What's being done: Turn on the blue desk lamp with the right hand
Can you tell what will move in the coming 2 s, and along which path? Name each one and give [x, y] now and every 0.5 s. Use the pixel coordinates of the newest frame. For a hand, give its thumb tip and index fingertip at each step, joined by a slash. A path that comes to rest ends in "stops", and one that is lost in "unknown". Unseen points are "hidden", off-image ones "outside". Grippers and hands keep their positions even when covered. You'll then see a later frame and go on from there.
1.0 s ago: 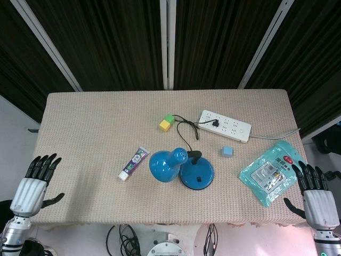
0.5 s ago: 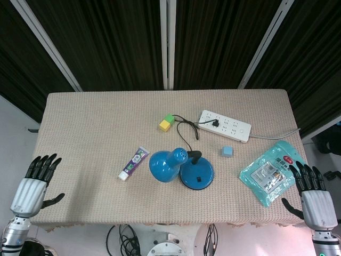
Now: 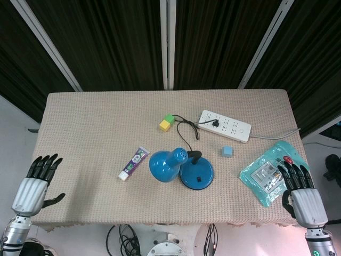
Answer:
right robot hand: [287, 191]/[278, 166] [258, 195]/[245, 174] [230, 194]/[217, 177] [219, 194]/[203, 179] [216, 196]/[199, 180]

